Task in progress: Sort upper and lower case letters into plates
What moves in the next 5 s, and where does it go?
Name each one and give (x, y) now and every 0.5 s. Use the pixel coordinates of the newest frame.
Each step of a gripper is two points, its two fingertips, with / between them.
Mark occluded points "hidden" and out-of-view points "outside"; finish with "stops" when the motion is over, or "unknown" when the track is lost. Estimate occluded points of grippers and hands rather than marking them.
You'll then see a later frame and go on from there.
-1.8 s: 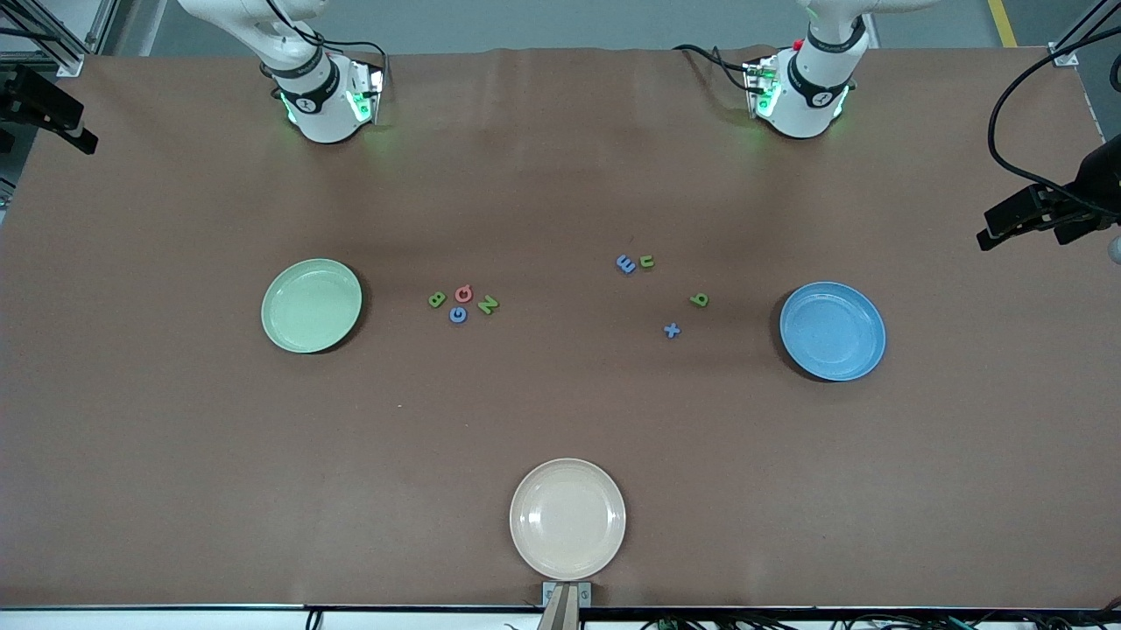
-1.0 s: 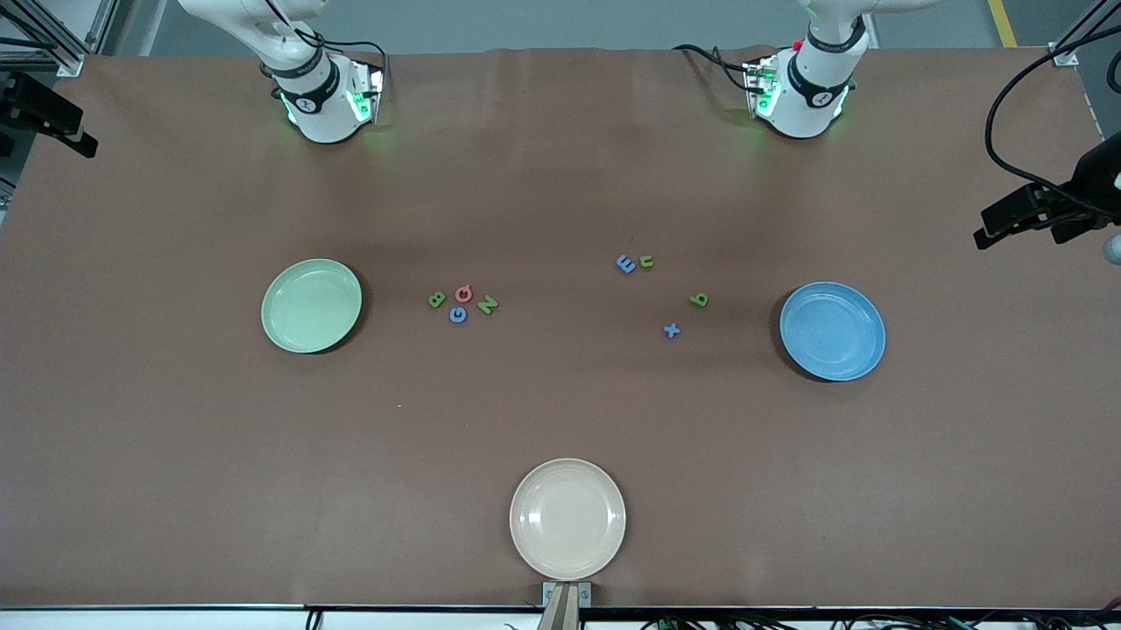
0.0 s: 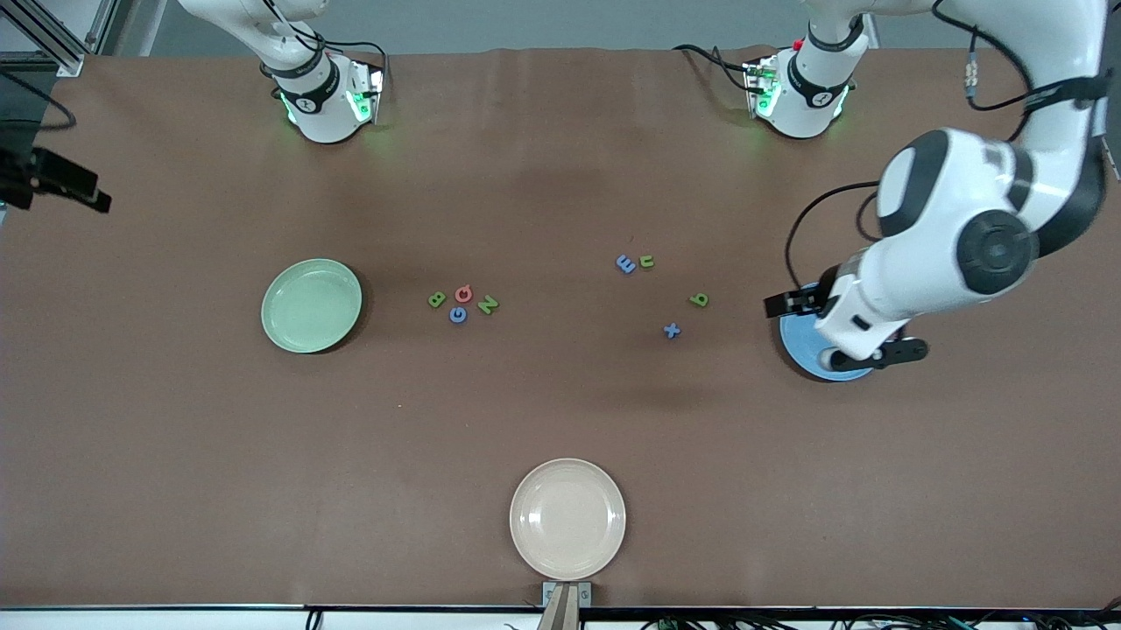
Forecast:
green letter B: (436, 299) (436, 299) (436, 299) (436, 299) (436, 299) (436, 299) hidden hidden hidden hidden (306, 287)
robot's left gripper: (771, 312)/(827, 304) (686, 339)/(731, 317) (663, 349)/(698, 322) (654, 347)/(687, 321) (658, 343)/(685, 322) (660, 342)/(681, 326) (660, 339)/(676, 327) (663, 336)/(673, 329) (693, 337)/(704, 330) (779, 312)/(793, 307) (829, 302)/(843, 301)
robot's right gripper: (36, 206)/(109, 208) (116, 272)/(178, 282) (262, 290)/(313, 311) (351, 288)/(392, 311) (379, 289)/(416, 310) (404, 301)/(433, 318) (423, 297)/(447, 311) (428, 297)/(447, 308) (436, 298)/(446, 304) (366, 301)/(378, 307) (287, 297)/(300, 300)

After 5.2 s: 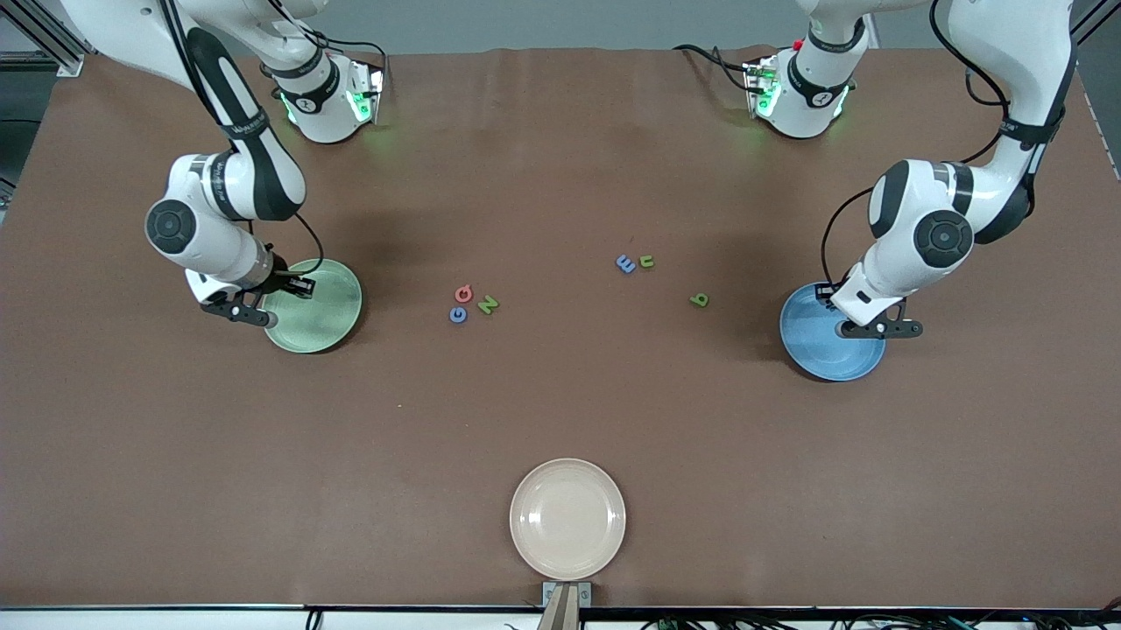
robot's left gripper: (829, 305)/(843, 305) (839, 310)/(853, 311) (835, 313)/(854, 314) (797, 318)/(845, 320) (725, 318)/(760, 292) (688, 315)/(708, 279) (690, 315)/(709, 279) (689, 312)/(702, 287) (693, 312)/(704, 293) (694, 310)/(700, 300) (725, 329)/(732, 318)
robot's right gripper: (295, 291)/(308, 294) (293, 289)/(322, 296) (328, 297)/(371, 312) (417, 300)/(456, 318) (450, 304)/(480, 318) (448, 310)/(473, 322) (453, 314)/(467, 321) (408, 318)/(423, 324) (332, 311)/(348, 315) (331, 302)/(346, 306) (315, 300)/(352, 311)

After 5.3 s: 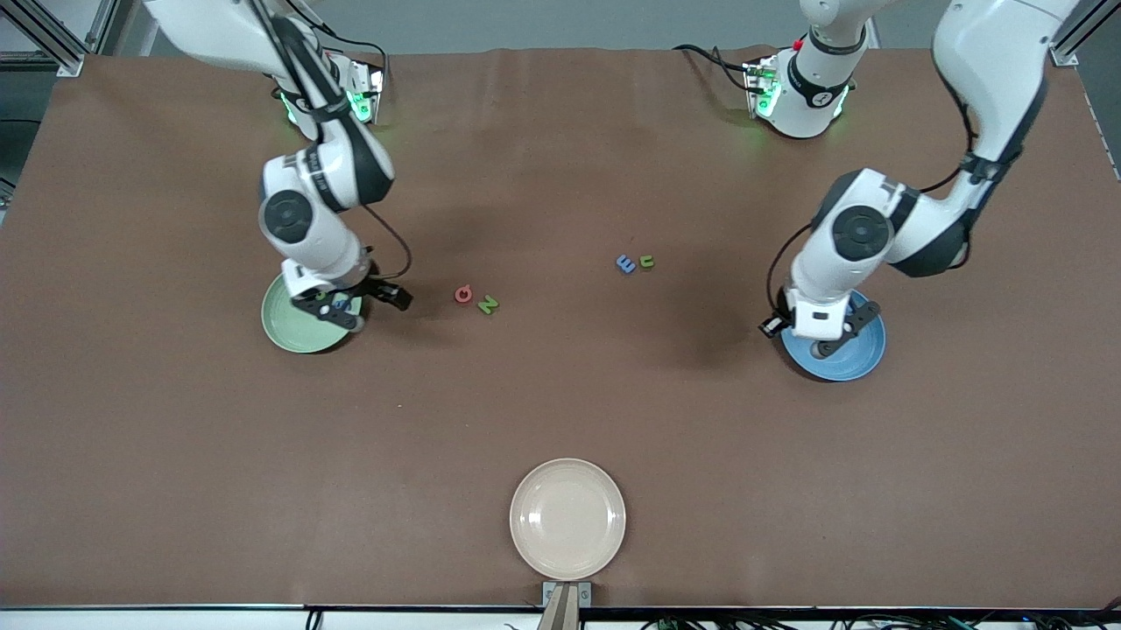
robot's left gripper: (772, 332)/(782, 323) (814, 317)/(827, 313) (816, 317)/(829, 314) (813, 320)/(830, 317) (771, 324)/(816, 321) (697, 293)/(743, 289) (646, 261)/(691, 259) (640, 258)/(681, 257) (639, 258)/(677, 258) (636, 260)/(674, 260) (640, 261)/(668, 261)
robot's right gripper: (363, 291)/(403, 306) (431, 286)/(467, 304) (444, 291)/(475, 307) (447, 291)/(476, 306) (453, 290)/(481, 306) (447, 292)/(476, 308) (445, 289)/(473, 304) (449, 293)/(471, 305) (453, 296)/(466, 303) (376, 303)/(391, 310) (269, 299)/(286, 301)

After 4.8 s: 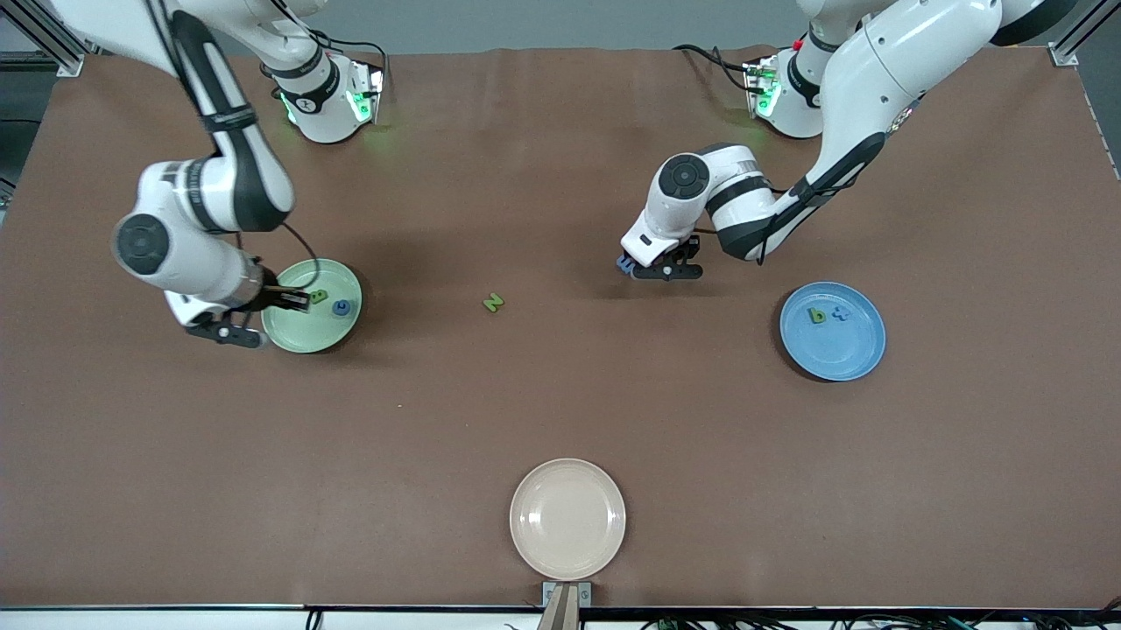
green letter N: (494, 303) (494, 303) (494, 303) (494, 303) (494, 303) (494, 303) (494, 303) (493, 304) hidden hidden (298, 328)
robot's left gripper: (638, 261)/(671, 261) (641, 261)/(663, 261) (644, 262)/(656, 261) (665, 291)/(678, 289) (748, 337)/(762, 336) (818, 339)/(832, 340) (830, 339)/(843, 340) (834, 341)/(850, 343) (797, 329)/(845, 333) (692, 298)/(735, 278) (624, 296)/(653, 263)
robot's right gripper: (289, 304)/(306, 308) (278, 297)/(294, 300) (276, 300)/(292, 302) (260, 294)/(300, 301) (342, 284)/(383, 301) (453, 276)/(488, 298) (479, 291)/(509, 312) (488, 298)/(502, 307) (459, 303)/(473, 311) (355, 316)/(371, 322) (284, 329)/(300, 333)

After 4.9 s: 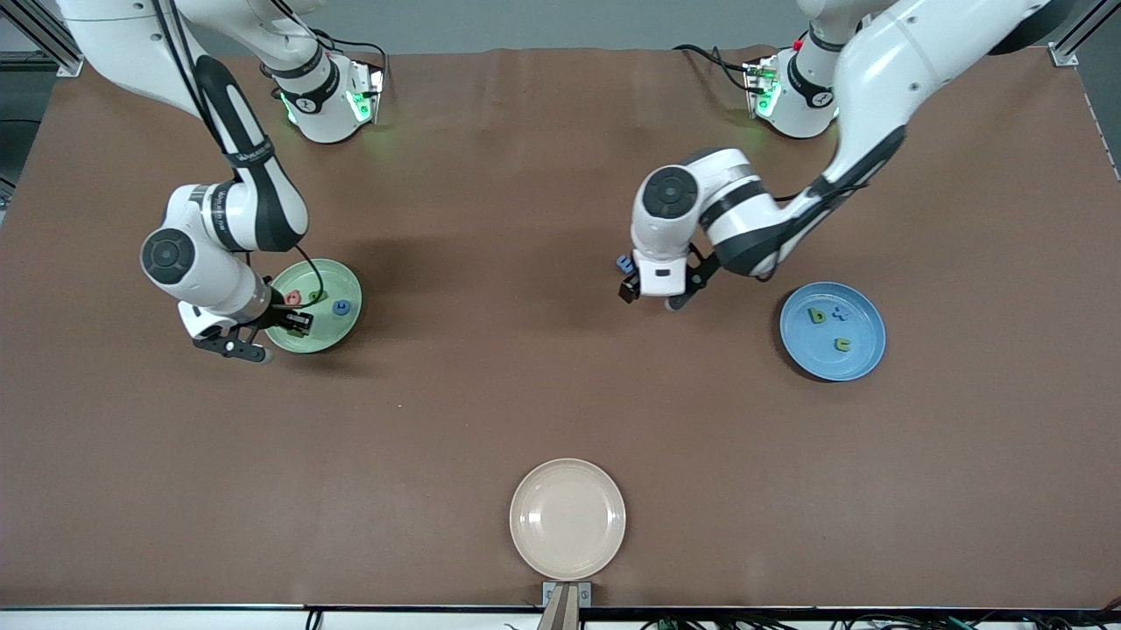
robot's left gripper: (636, 295)/(667, 263) (612, 292)/(640, 260) (609, 278)/(637, 248) (613, 273)/(630, 253) (616, 270)/(624, 260) (621, 278)/(629, 269) (684, 303)/(694, 295) (790, 339)/(802, 333) (813, 347)/(826, 343) stops
robot's right gripper: (290, 327)/(306, 331) (290, 330)/(305, 333) (302, 321)/(318, 323) (287, 318)/(320, 323) (227, 319)/(278, 322) (105, 316)/(167, 319) (68, 310)/(132, 314) (67, 310)/(133, 312) (93, 291)/(159, 291) (68, 269)/(135, 270) (58, 245)/(127, 245)

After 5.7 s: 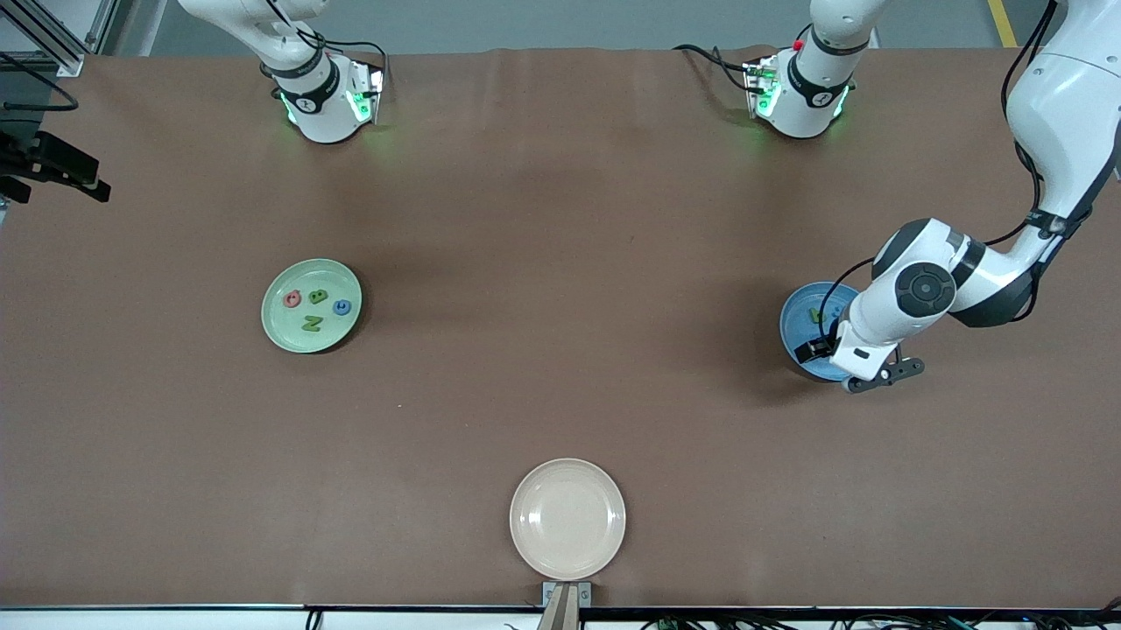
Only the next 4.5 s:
robot's left gripper: (807, 358)/(851, 344) (801, 363)/(845, 349) (801, 364)/(846, 351) (808, 357)/(855, 346) (845, 329)/(895, 322) (923, 295)/(977, 290) (950, 299)/(1007, 295) (947, 301)/(1005, 297) (965, 299)/(1023, 293) (976, 292)/(1037, 287)
robot's right gripper: (32, 196)/(106, 195) (26, 183)/(101, 181) (14, 166)/(91, 165) stops

